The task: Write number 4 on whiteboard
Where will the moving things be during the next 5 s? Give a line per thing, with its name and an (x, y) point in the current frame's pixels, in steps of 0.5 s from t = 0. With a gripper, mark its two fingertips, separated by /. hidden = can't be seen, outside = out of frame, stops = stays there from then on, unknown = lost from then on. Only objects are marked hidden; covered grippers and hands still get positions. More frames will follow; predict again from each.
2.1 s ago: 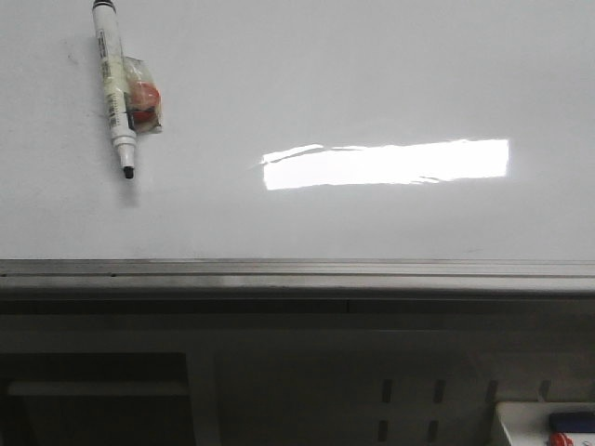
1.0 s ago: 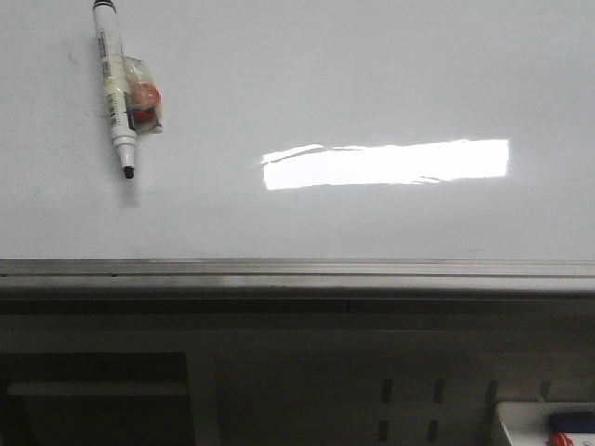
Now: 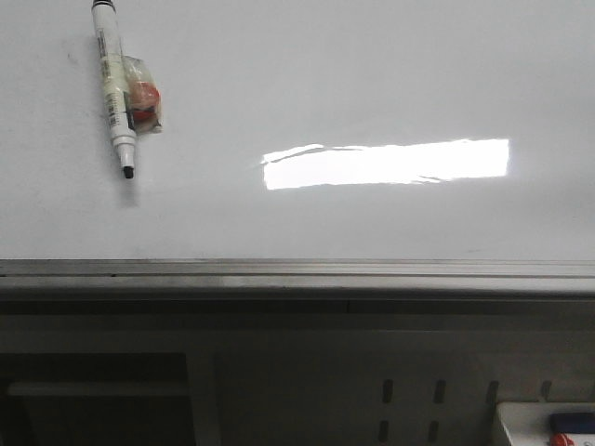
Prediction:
white marker with taped red magnet: (119, 89) (119, 89) (119, 89) (120, 89) (165, 46) (147, 43) (150, 39) (157, 43) (153, 47) (153, 24) hidden
left gripper: outside (33, 59)/(0, 107) (101, 77)/(46, 122) (134, 149)/(100, 169) (151, 122)/(127, 125) (104, 131)/(111, 118) (91, 130)/(112, 111) (88, 133)/(109, 114) (74, 147)/(95, 125) outside outside
right gripper: outside outside outside outside outside outside (172, 16)/(259, 6) (110, 50)/(212, 39) (102, 45)/(205, 39) outside outside

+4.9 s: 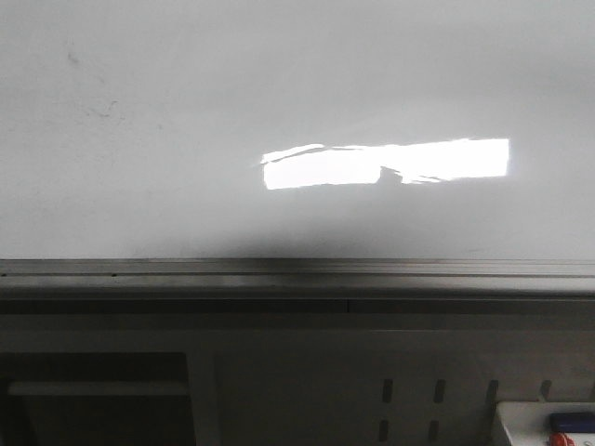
white marker with taped red magnet: hidden hidden (358, 0) (364, 25) (334, 61) (353, 74) (409, 69) (412, 50) (337, 8) (364, 23) (358, 21)
right gripper: outside outside outside (350, 17)/(395, 11) (315, 46)/(362, 42) (332, 57)/(378, 54) (388, 52)/(432, 48) (422, 48)/(465, 45) outside (350, 7)/(391, 0) (343, 6)/(387, 0)

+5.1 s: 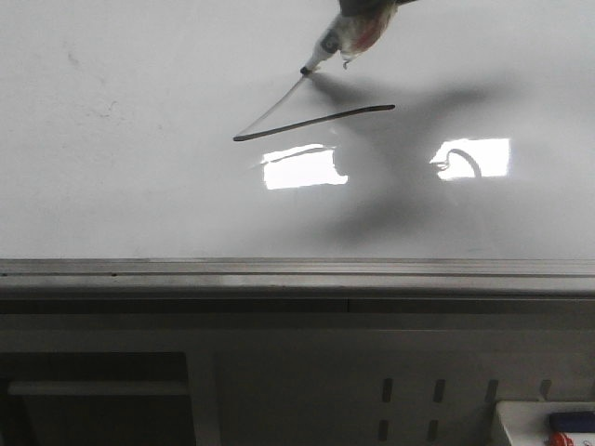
white marker with taped red magnet: (357, 20) (354, 112) (348, 94) (344, 67) hidden hidden hidden hidden hidden hidden hidden
right gripper: (342, 6)/(386, 0) (333, 94)/(382, 81) (327, 77)/(377, 66) (324, 51)/(374, 42) outside outside outside outside outside outside outside

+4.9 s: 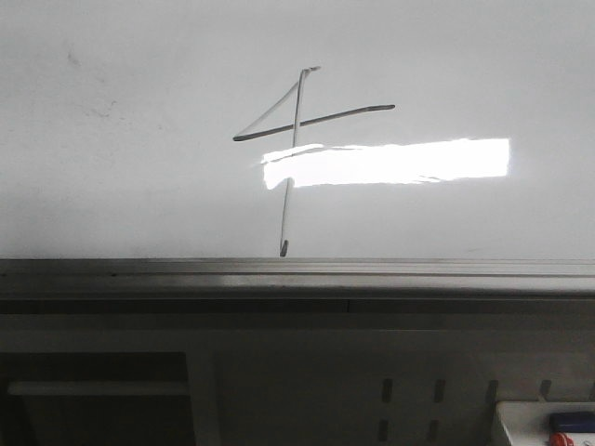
white marker with taped red magnet: hidden (95, 20) (133, 89) (143, 82) (142, 83) (139, 87) stops
left gripper: outside (111, 58)/(84, 72) (146, 131)/(117, 142) (165, 126)/(133, 137) (173, 126)/(136, 140) outside outside outside outside outside outside

